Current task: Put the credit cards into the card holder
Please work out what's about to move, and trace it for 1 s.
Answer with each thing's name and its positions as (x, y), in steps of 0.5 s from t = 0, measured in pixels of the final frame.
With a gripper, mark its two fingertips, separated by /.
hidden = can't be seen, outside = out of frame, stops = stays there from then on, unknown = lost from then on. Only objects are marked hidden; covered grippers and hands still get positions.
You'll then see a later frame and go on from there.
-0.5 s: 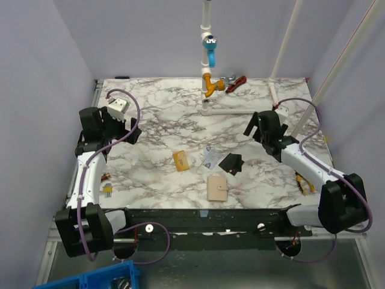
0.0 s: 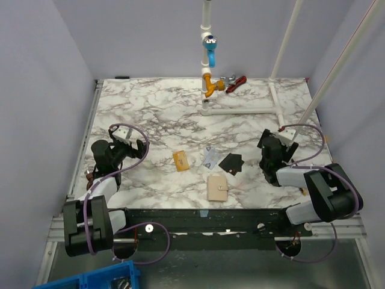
robot's left gripper: (130, 133)/(149, 141) (128, 126)/(147, 133) (130, 128)/(150, 134)
robot's right gripper: (269, 137)/(287, 146) (269, 130)/(288, 139) (267, 129)/(286, 134)

